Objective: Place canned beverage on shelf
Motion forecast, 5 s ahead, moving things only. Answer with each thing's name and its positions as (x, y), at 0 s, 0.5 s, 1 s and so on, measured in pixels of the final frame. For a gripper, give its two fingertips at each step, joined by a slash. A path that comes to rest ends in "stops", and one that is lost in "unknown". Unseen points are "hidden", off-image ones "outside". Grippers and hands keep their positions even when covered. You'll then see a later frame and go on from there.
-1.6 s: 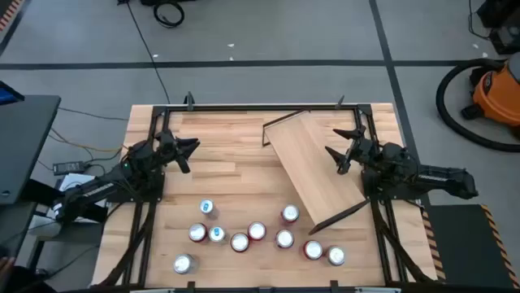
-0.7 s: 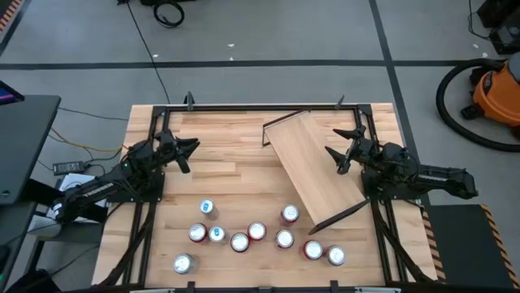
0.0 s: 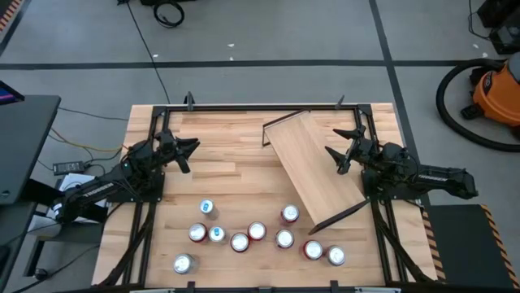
robot's left gripper: (198, 140)/(200, 143) (198, 140)/(200, 143) (198, 140)/(200, 143) (198, 140)/(200, 143) (198, 140)/(200, 143) (198, 140)/(200, 143) (194, 132)/(195, 135) (180, 123)/(180, 126) (179, 122)/(178, 124) stops
robot's right gripper: (325, 146)/(333, 129) (325, 146)/(333, 129) (325, 146)/(333, 129) (325, 146)/(333, 129) (325, 146)/(333, 129) (325, 146)/(333, 129) (326, 144)/(334, 128) (354, 123)/(349, 116) (354, 123)/(346, 118) (360, 126)/(347, 122) (368, 127)/(353, 120)

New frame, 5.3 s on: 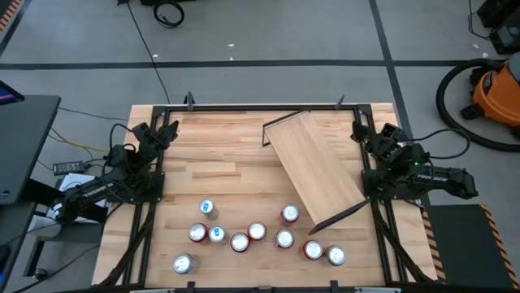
robot's left gripper: (179, 122)/(177, 123) (178, 120)/(177, 122) (178, 120)/(177, 122) (174, 119)/(171, 120) (175, 116)/(173, 118) (185, 117)/(183, 119) (199, 125)/(198, 128) (201, 127)/(200, 130) (203, 140)/(201, 143) (214, 157)/(213, 160) (215, 153)/(214, 156)
robot's right gripper: (367, 128)/(352, 121) (368, 119)/(355, 114) (368, 119)/(355, 115) (353, 121)/(342, 118) (334, 119)/(328, 114) (309, 136)/(308, 130) (299, 158)/(303, 148) (293, 196)/(298, 180) (290, 226)/(291, 205) (321, 260)/(320, 237) (347, 272)/(349, 249)

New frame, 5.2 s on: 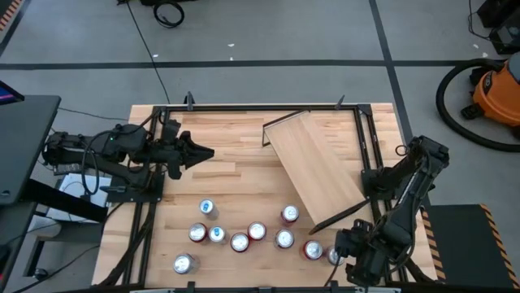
silver beverage can: (335, 256) (335, 256) hidden hidden hidden hidden (330, 238) (306, 196) (303, 153) (305, 132) (308, 123)
robot's left gripper: (215, 152)/(215, 155) (215, 152)/(215, 155) (215, 153)/(215, 156) (215, 155)/(215, 157) (215, 155)/(215, 158) (215, 155)/(215, 158) (215, 155)/(215, 158) (215, 148)/(216, 151) (214, 137)/(216, 142) (217, 122)/(219, 127) (224, 119)/(227, 124)
robot's right gripper: (347, 270)/(350, 247) (338, 267)/(346, 244) (335, 270)/(343, 247) (330, 270)/(337, 247) (333, 267)/(338, 248) (348, 271)/(353, 250) (333, 239)/(339, 223) (309, 197)/(317, 183) (301, 155)/(313, 144) (303, 132)/(317, 123) (306, 124)/(318, 115)

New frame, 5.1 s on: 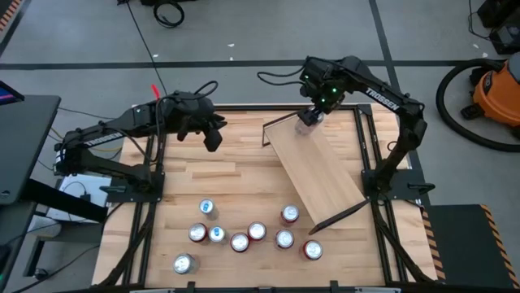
robot's right gripper: (305, 125)/(318, 115) (306, 123)/(318, 113) (308, 126)/(319, 116) (309, 126)/(320, 115) (308, 128)/(321, 115) (307, 128)/(321, 116) (309, 127)/(323, 117) (313, 127)/(317, 108) (311, 129)/(309, 109) (311, 126)/(312, 110) (307, 125)/(316, 112)

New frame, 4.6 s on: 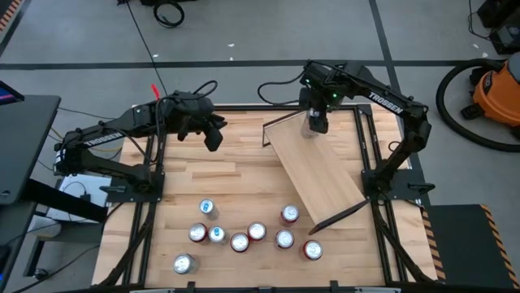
robot's right gripper: (310, 125)/(313, 110) (306, 123)/(317, 112) (303, 119)/(318, 113) (302, 120)/(317, 113) (299, 121)/(316, 112) (296, 108)/(313, 97) (306, 118)/(323, 104) (317, 138)/(334, 125) (315, 142)/(331, 131) (312, 136)/(328, 124) (311, 133)/(326, 123)

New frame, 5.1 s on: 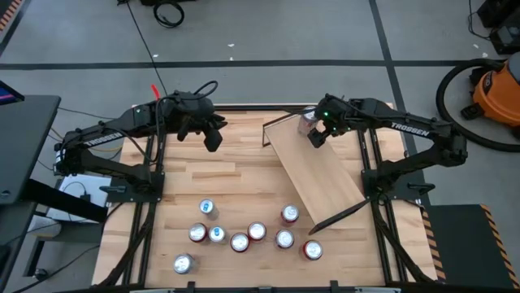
robot's left gripper: (225, 119)/(227, 124) (213, 167)/(214, 171) (207, 183)/(204, 194) (213, 192)/(209, 211) (215, 195)/(210, 214) (208, 196)/(203, 215) (206, 198)/(205, 213) (208, 197)/(210, 207) (208, 197)/(215, 214) (214, 191)/(224, 208) (214, 194)/(222, 204)
robot's right gripper: (311, 137)/(326, 126) (308, 147)/(322, 137) (305, 155)/(317, 142) (310, 165)/(319, 151) (310, 165)/(318, 149) (308, 163)/(317, 147) (308, 162)/(317, 146) stops

